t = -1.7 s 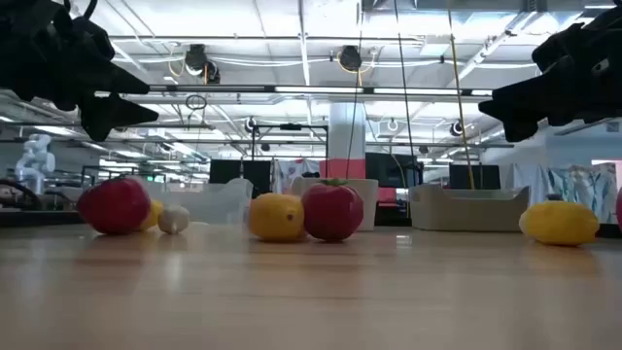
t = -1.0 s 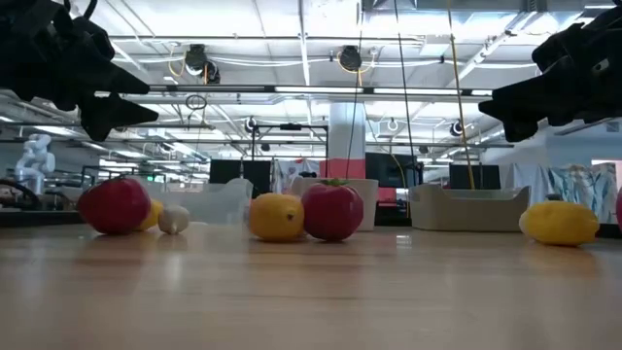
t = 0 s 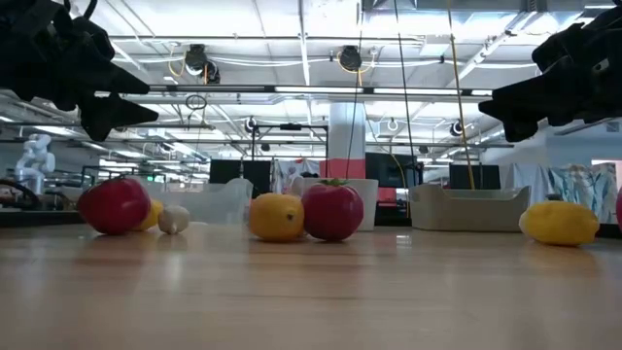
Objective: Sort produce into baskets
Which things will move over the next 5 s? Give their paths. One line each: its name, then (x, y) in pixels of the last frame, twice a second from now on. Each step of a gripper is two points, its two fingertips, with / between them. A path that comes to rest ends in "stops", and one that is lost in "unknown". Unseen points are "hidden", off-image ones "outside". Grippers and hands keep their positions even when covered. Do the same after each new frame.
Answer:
robot's left gripper: (158, 118)/(150, 94) (158, 118)/(150, 94) (159, 118)/(151, 95) (163, 102)/(171, 82) (199, 83)/(200, 66) (229, 54)/(234, 48) (238, 52)/(245, 50) (246, 75)/(249, 80) (257, 87)/(263, 95) (214, 94)/(221, 104) (206, 64)/(200, 59)
robot's right gripper: (490, 99)/(477, 109) (490, 99)/(477, 109) (490, 99)/(477, 109) (488, 73)/(476, 88) (483, 44)/(472, 60) (439, 23)/(427, 43) (359, 39)/(351, 66) (313, 90)/(313, 113) (330, 136)/(323, 151) (334, 151)/(324, 162) (334, 164)/(329, 172)

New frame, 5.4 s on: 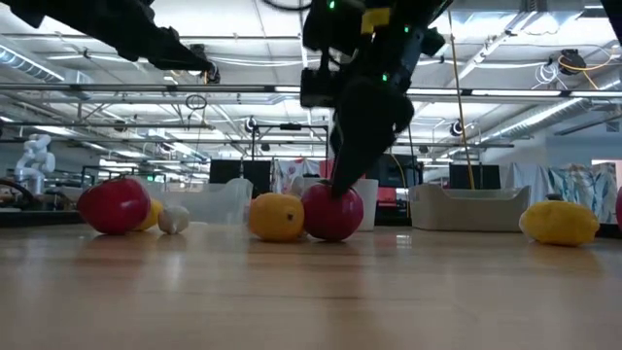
red tomato: (332, 211) (332, 211) (329, 211) (337, 200) (354, 171) (384, 122) (423, 143) hidden hidden (480, 208) hidden
robot's left gripper: (209, 68)/(197, 61) (214, 76)/(206, 72) (213, 77)/(206, 73) (213, 77)/(207, 74) (214, 76)/(208, 74) (215, 74)/(211, 71) (215, 74)/(210, 72) (215, 75)/(210, 72) (215, 75)/(210, 72) (217, 68)/(214, 64) (218, 66)/(215, 61)
robot's right gripper: (331, 198)/(328, 199) (313, 210)/(316, 209) (313, 222)/(317, 219) (319, 224)/(321, 221) (346, 174)/(346, 178) (377, 124)/(383, 127) (417, 150)/(428, 147) (422, 173)/(437, 172) (425, 178)/(439, 177) (441, 169)/(451, 174) (500, 144)/(496, 156)

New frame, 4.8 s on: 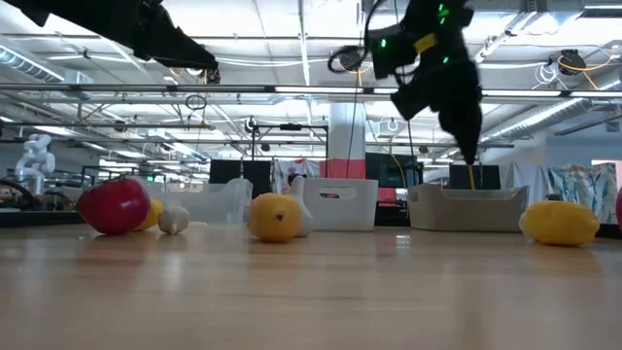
red tomato: hidden hidden (469, 208) (467, 208) (463, 208) (462, 208) stops
red tomato: (114, 205) (114, 205) (114, 205) (114, 205) (114, 205) (114, 205) (114, 205) (123, 205) (125, 201) (195, 157) (291, 137)
robot's left gripper: (218, 65)/(215, 61) (218, 66)/(216, 60) (154, 142)/(152, 131) (150, 140)/(151, 133) (160, 116)/(173, 116) (151, 124)/(163, 128) stops
robot's right gripper: (471, 155)/(474, 164) (504, 125)/(497, 150) (306, 25)/(318, 68) (227, 40)/(248, 69) (149, 110)/(189, 117) (80, 148)/(127, 149) (78, 179)/(124, 175) (93, 205)/(136, 195) (103, 213)/(137, 204) (177, 158)/(195, 156) (321, 137)/(324, 136)

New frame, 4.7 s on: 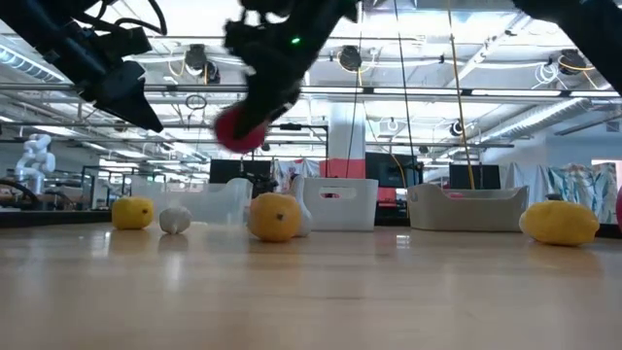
red tomato: (241, 129) (325, 143) (408, 156) (476, 168) (480, 177) (478, 208) stops
robot's left gripper: (152, 127)/(163, 130) (151, 127)/(163, 130) (153, 122)/(166, 125) (169, 105)/(182, 108) (175, 108)/(182, 113) (163, 94)/(176, 102) (176, 117)/(180, 115) stops
robot's right gripper: (241, 136)/(250, 136) (374, 145)/(376, 144) (455, 169)/(464, 166) (479, 172)/(487, 167) (481, 174)/(490, 167) (471, 163)/(487, 158) (466, 138)/(482, 145) (603, 84)/(583, 107) outside outside outside

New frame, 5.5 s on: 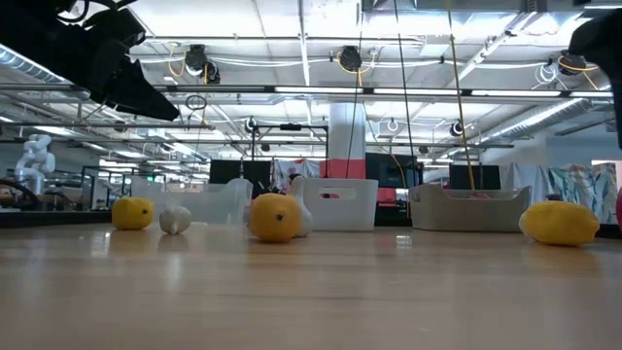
red tomato: (620, 211) (620, 211) hidden hidden (594, 190) (471, 113) (425, 118) (445, 140) (469, 164) (476, 190) (490, 208)
robot's left gripper: (176, 117)/(180, 114) (175, 119)/(184, 106) (173, 124)/(172, 106) (173, 125)/(172, 107) (174, 123)/(172, 106) (178, 112)/(175, 94) stops
robot's right gripper: outside outside outside outside outside (466, 131)/(445, 139) (423, 138)/(426, 140) (438, 151)/(453, 152) (462, 175)/(481, 173) (460, 176)/(484, 174) (426, 157)/(446, 167)

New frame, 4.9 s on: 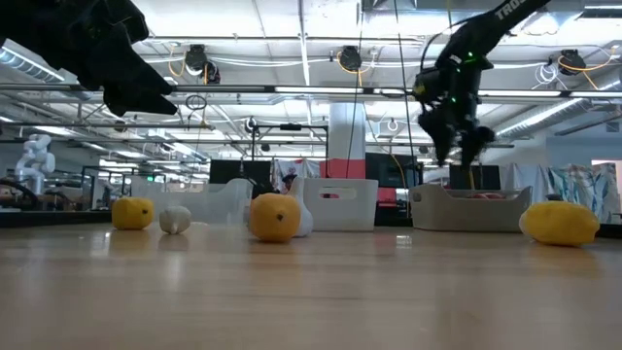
robot's left gripper: (178, 111)/(173, 93) (179, 108)/(174, 90) (178, 108)/(170, 88) (179, 113)/(175, 98) (173, 120)/(178, 116) (169, 123)/(175, 121) (169, 119)/(176, 119) (171, 119)/(178, 119) (147, 70)/(144, 50) (8, 59)/outside outside
robot's right gripper: (438, 166)/(459, 172) (383, 121)/(396, 138) outside/(289, 16) outside outside outside outside outside outside outside outside

